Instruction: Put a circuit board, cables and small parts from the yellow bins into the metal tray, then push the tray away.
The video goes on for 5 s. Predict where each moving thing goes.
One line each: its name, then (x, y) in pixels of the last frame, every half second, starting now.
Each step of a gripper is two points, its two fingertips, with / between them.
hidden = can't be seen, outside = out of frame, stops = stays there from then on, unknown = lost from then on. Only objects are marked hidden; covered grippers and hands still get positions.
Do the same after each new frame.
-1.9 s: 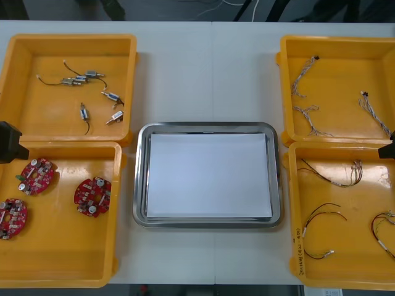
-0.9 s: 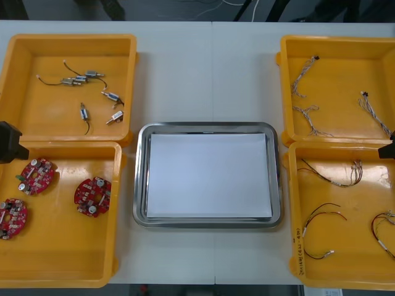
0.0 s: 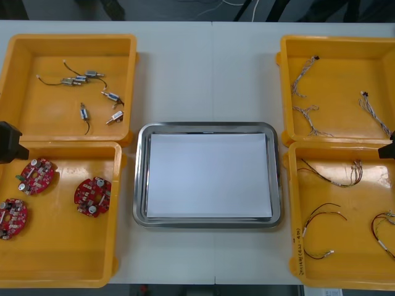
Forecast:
left gripper: (22, 134)/(28, 155) (22, 134)/(28, 155) (22, 134)/(28, 155) (22, 134)/(28, 155) (22, 134)/(28, 155) (22, 134)/(28, 155) (22, 136)/(28, 158) (8, 127)/(15, 149) outside outside outside
right gripper: (378, 154)/(391, 137) (378, 154)/(391, 137) (378, 154)/(391, 137) (378, 154)/(391, 137) (378, 154)/(391, 137) (378, 154)/(391, 137) (380, 153)/(392, 136) (388, 181)/(394, 165) (391, 196)/(394, 180) (389, 208)/(394, 193) (386, 223)/(394, 209)

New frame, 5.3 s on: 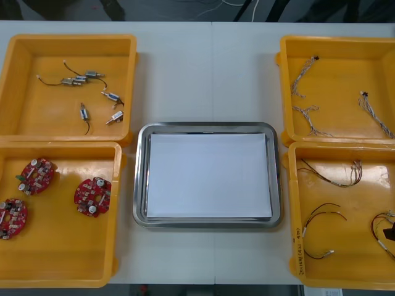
red, black and yellow cable: (385, 234) (385, 234) (385, 234) (385, 234) (384, 234) (386, 234) (388, 234) (391, 231) (393, 213) (382, 191) (365, 174)
left gripper: outside outside (3, 184)/(0, 207) (3, 184)/(0, 207) (6, 186)/(0, 208) (9, 189)/(0, 212) (12, 192)/(1, 216) (14, 196)/(4, 218) (13, 204)/(6, 218) (15, 208)/(10, 217) (19, 207)/(14, 217)
right gripper: (384, 232)/(394, 219) (377, 238)/(392, 225) (371, 244)/(389, 232) (368, 245)/(388, 234) (369, 244)/(389, 233) (374, 241)/(384, 235) (376, 240)/(381, 236) (385, 238)/(389, 234) outside outside outside

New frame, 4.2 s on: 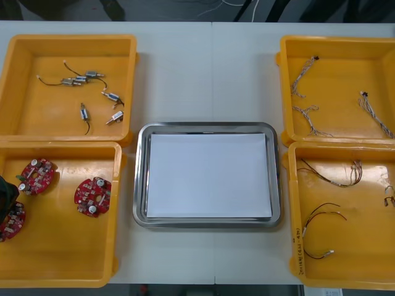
round red circuit board: (7, 221) (12, 221) (16, 221) (31, 222) (45, 224) (54, 223) (57, 223) stops
red, black and yellow cable: (393, 201) (375, 184) (358, 167) (337, 160) (318, 163) (311, 166) stops
left gripper: (12, 208)/(7, 217) (16, 207)/(12, 217) (21, 207)/(16, 217) (37, 208)/(31, 218) (52, 209)/(46, 219) (57, 207)/(48, 222) (59, 202)/(44, 226) (40, 194)/(24, 216) (26, 190)/(10, 214) (26, 203)/(10, 228) (32, 207)/(17, 232)
right gripper: outside outside (351, 162)/(354, 157) (337, 161)/(340, 156) (318, 164)/(321, 160) (312, 168)/(315, 163) stops

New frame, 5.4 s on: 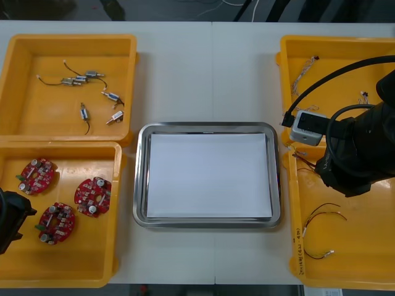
round red circuit board: (57, 223) (57, 223) (57, 223) (57, 225) (58, 227) (51, 229) (39, 226) (36, 211) (74, 198) (112, 184) (149, 179)
left gripper: (36, 212)/(22, 236) (39, 215)/(25, 239) (43, 218)/(30, 240) (44, 222)/(35, 237) (45, 226)/(41, 234) (39, 229)/(36, 234) (27, 226)/(25, 231) (24, 208)/(21, 213) (64, 190)/(60, 195) (103, 172)/(99, 176) (143, 164)/(139, 168)

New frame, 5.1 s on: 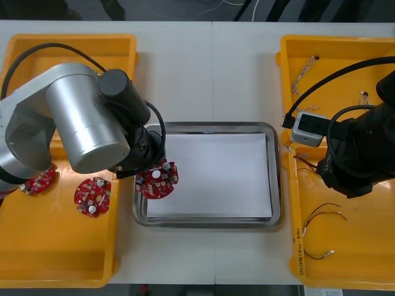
round red circuit board: (157, 179) (165, 191) (167, 187) (167, 189) stops
red, black and yellow cable: (315, 169) (315, 169) (315, 170) (314, 170) (314, 170) (310, 170) (290, 172) (270, 177) (249, 182) (239, 187) (236, 190)
left gripper: (151, 164)/(147, 168) (159, 176)/(154, 180) (160, 174)/(156, 178) (162, 175)/(155, 180) (166, 171)/(152, 182) (165, 156)/(143, 170) (137, 130)/(116, 143) (109, 116)/(86, 127) (81, 101)/(56, 110) (72, 95)/(48, 103) (80, 98)/(58, 107)
right gripper: (315, 171)/(318, 166) (315, 171)/(318, 166) (315, 171)/(318, 167) (315, 172)/(318, 168) (315, 172)/(318, 168) (311, 173)/(314, 168) (290, 176)/(293, 171) (267, 182)/(269, 178) (244, 189)/(245, 184) (233, 195)/(233, 190) (230, 201)/(231, 196)

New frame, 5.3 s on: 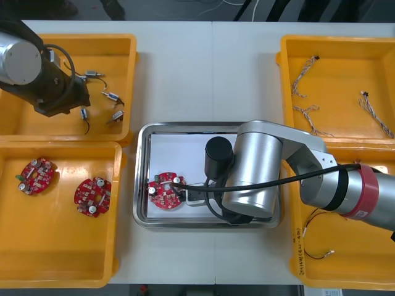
small metal solenoid with wire: (85, 115) (84, 115) (83, 115) (83, 115) (75, 113) (64, 103) (74, 100) (99, 103) (135, 116) (159, 133) (167, 149)
left gripper: (90, 104)/(67, 113) (88, 107)/(71, 114) (87, 110)/(76, 114) (86, 112)/(79, 115) (78, 109)/(71, 111) (67, 97)/(60, 100) (77, 94)/(70, 96) (102, 97)/(95, 99) (140, 111)/(132, 112) (163, 129)/(156, 130) (172, 145)/(165, 146)
right gripper: (231, 205)/(231, 200) (230, 201)/(231, 190) (228, 197)/(230, 180) (228, 186)/(231, 163) (243, 140)/(251, 119) (279, 100)/(289, 81) (323, 81)/(332, 62) (361, 72)/(367, 52) (376, 71)/(382, 49) (374, 71)/(380, 49) (370, 72)/(375, 52)

